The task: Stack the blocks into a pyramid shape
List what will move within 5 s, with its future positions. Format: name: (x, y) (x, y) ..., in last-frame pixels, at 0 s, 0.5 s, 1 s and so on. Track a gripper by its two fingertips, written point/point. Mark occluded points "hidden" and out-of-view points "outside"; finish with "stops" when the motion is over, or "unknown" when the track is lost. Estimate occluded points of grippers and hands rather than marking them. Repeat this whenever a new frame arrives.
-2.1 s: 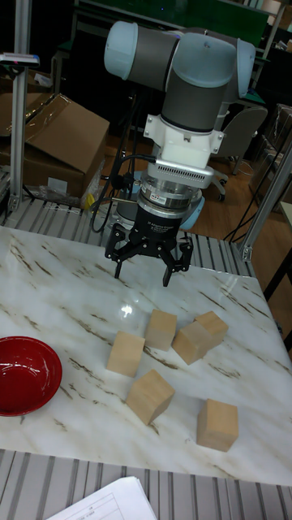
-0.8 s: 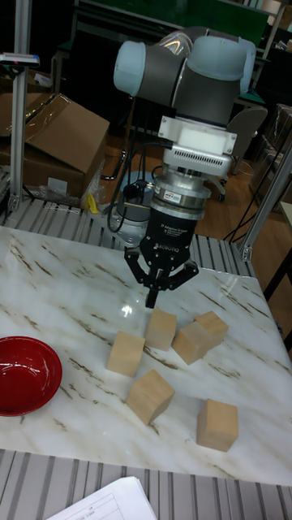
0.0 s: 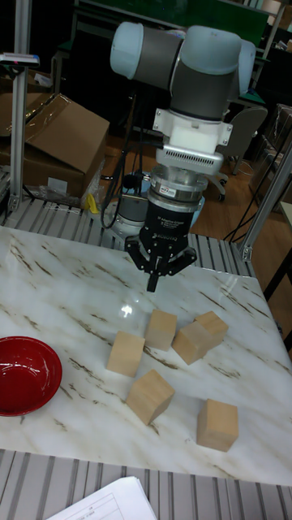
black two-finger gripper: (149, 291)/(153, 292) (152, 286)/(156, 287) (151, 291)/(154, 292) (151, 303)/(154, 304) (151, 314)/(155, 315) (148, 317)/(152, 318) (146, 318)/(150, 319) (149, 322)/(153, 323) (155, 328)/(159, 329) (153, 333)/(157, 334) (151, 336)/(155, 337)

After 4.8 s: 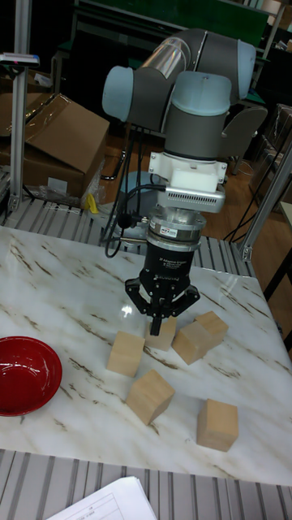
black two-finger gripper: (152, 334)/(156, 335) (149, 338)/(154, 339) (147, 343)/(151, 344) (145, 344)/(149, 345) (141, 331)/(145, 331) (138, 336)/(142, 337) (140, 343)/(144, 344) (139, 350)/(143, 351) (135, 358)/(139, 359) (133, 361)/(137, 362) (133, 361)/(136, 362)

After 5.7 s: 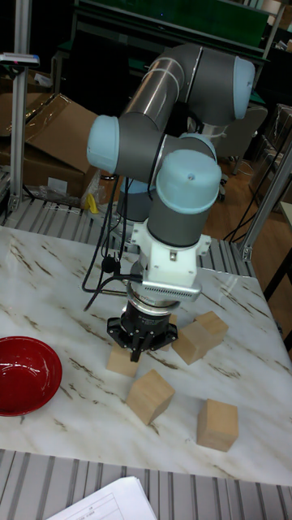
black two-finger gripper: (132, 361)/(136, 362) (127, 349)/(131, 350) (125, 345)/(129, 346) (125, 346)/(129, 347) (125, 346)/(129, 347) (125, 346)/(129, 347) (125, 345)/(129, 346) (107, 339)/(130, 341) (102, 338)/(135, 340) (105, 340)/(142, 342) (109, 341)/(149, 345)

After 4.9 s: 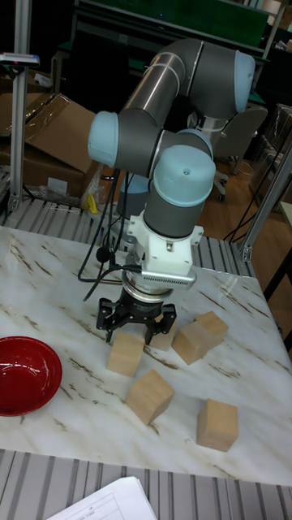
black two-finger gripper: (108, 341)/(147, 344) (115, 342)/(154, 347) (121, 342)/(160, 349) (120, 341)/(158, 350) (117, 338)/(152, 349) (116, 336)/(151, 348) (114, 338)/(149, 351) (112, 342)/(146, 354) (111, 346)/(145, 357) stops

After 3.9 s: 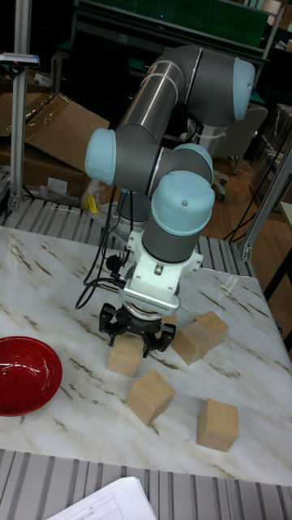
wooden block: (126, 354) (126, 354) (126, 354) (126, 354) (126, 354) (126, 354) (127, 357) (128, 359) (128, 360) (122, 357) (117, 353)
black two-finger gripper: (111, 345)/(145, 357) (110, 346)/(145, 357) (109, 346)/(146, 357) (109, 346)/(146, 357) (109, 347)/(146, 357) (110, 348)/(145, 358) (111, 351)/(144, 362) (112, 353)/(144, 366) (112, 353)/(144, 368) (107, 351)/(139, 363) (101, 348)/(135, 358)

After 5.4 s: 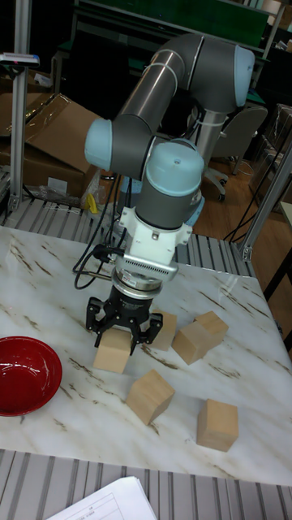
wooden block: (113, 350) (104, 342) (96, 335) (92, 333) (88, 332) (84, 333) (82, 337) (80, 341) stops
black two-finger gripper: (96, 346)/(131, 355) (87, 340)/(122, 345) (78, 334)/(113, 337) (74, 333)/(109, 335) (70, 333)/(105, 333) (67, 333)/(102, 333) (65, 337)/(100, 339) (63, 340)/(98, 344) stops

